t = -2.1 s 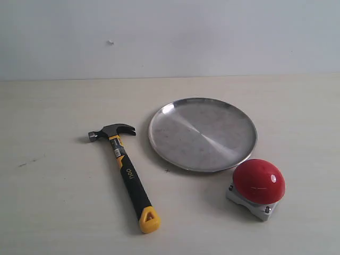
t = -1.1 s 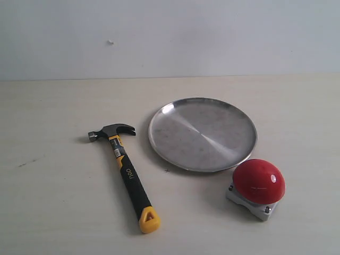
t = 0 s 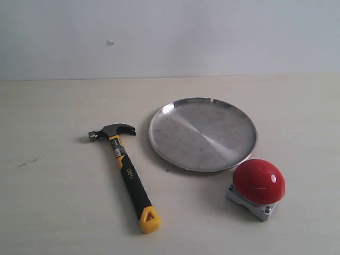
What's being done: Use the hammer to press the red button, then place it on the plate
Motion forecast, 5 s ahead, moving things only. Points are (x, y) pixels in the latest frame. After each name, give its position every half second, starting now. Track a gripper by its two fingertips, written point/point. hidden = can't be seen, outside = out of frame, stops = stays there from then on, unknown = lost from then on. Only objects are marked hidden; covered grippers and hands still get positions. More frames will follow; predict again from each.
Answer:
robot's left gripper: outside (56, 131)/(56, 131) (77, 134)/(77, 134) (101, 141)/(101, 141) (101, 141)/(101, 141) (101, 141)/(101, 141) (101, 141)/(101, 141) (125, 123)/(125, 122) (145, 136)/(145, 136) (104, 143)/(104, 143) (110, 139)/(110, 138)

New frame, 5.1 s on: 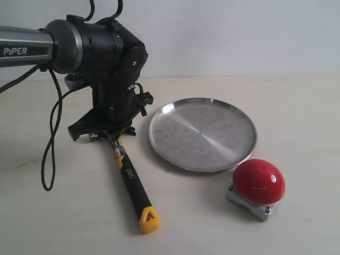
black and yellow claw hammer: (129, 177) (129, 177) (129, 177) (129, 177) (129, 178) (137, 172) (166, 175) (204, 187) (221, 195) (219, 189) (223, 185)
robot's left gripper: (112, 140)/(112, 139) (120, 138)/(131, 131) (108, 149)/(127, 137) (108, 156)/(127, 144) (106, 157)/(126, 147) (110, 154)/(122, 148) (122, 135)/(136, 127) (162, 149)/(179, 139) (176, 144)/(193, 131) (147, 146)/(163, 127) (176, 135)/(186, 113)

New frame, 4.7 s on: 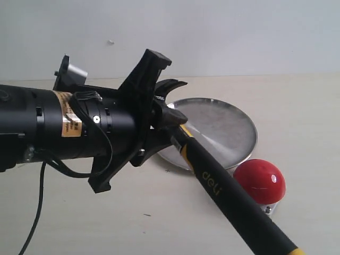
black and yellow claw hammer: (221, 187) (222, 185) (212, 182) (212, 170) (211, 158) (211, 151) (211, 144) stops
robot's left gripper: (171, 140)/(183, 119) (176, 135)/(186, 113) (171, 134)/(184, 115) (178, 117)/(192, 99) (179, 101)/(193, 86) (188, 76)/(197, 61) (189, 81)/(192, 66) (191, 86)/(193, 72) stops

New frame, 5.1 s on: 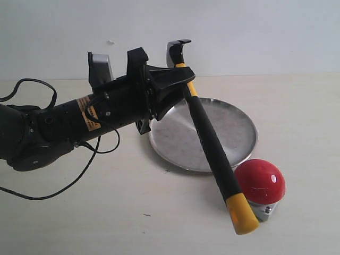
black and yellow claw hammer: (210, 142) (210, 138) (207, 129) (201, 127) (201, 123) (201, 120) (201, 120) (200, 122) (200, 122) (200, 122) (203, 115)
robot's left gripper: (191, 87)/(194, 72) (190, 84)/(192, 70) (181, 83)/(184, 69) (178, 84)/(183, 70) (180, 88)/(186, 75) (181, 82)/(188, 69) (181, 82)/(188, 70) stops
robot's right gripper: outside (323, 119)/outside (285, 141)/(312, 138) (251, 131)/(277, 122) (234, 117)/(255, 111) (215, 144)/(239, 132) (191, 152)/(215, 140) (194, 154)/(215, 144) (193, 154)/(216, 143) (192, 159)/(214, 149) (199, 158)/(208, 154)

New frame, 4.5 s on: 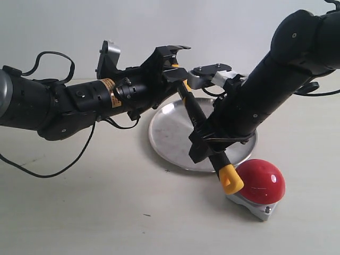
black and yellow claw hammer: (200, 122) (203, 115) (205, 109) (206, 109) (207, 108) (222, 100) (270, 80) (323, 82) (329, 123) (330, 123) (337, 134)
robot's left gripper: (180, 84)/(187, 72) (180, 84)/(187, 72) (182, 77)/(188, 65) (180, 85)/(191, 70) (175, 95)/(192, 76) (181, 83)/(195, 63) (158, 46)/(158, 46) (50, 74)/(50, 74) outside outside outside
robot's right gripper: (192, 159)/(214, 149) (199, 158)/(208, 154) (199, 145)/(209, 141) (200, 141)/(210, 137) (201, 134)/(211, 130) (218, 125)/(228, 122) (263, 116)/(276, 113) (325, 123)/outside outside outside outside

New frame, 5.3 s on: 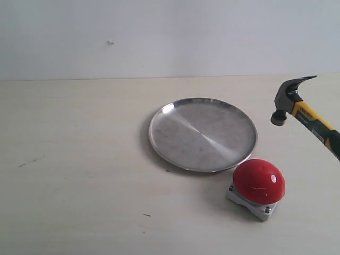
black and yellow claw hammer: (335, 142) (319, 156) (319, 168) (329, 154) (322, 160) (328, 124) hidden hidden (335, 118) (328, 150) (328, 173)
robot's right gripper: outside (325, 214)/outside (327, 229)/outside outside outside outside outside outside outside outside outside

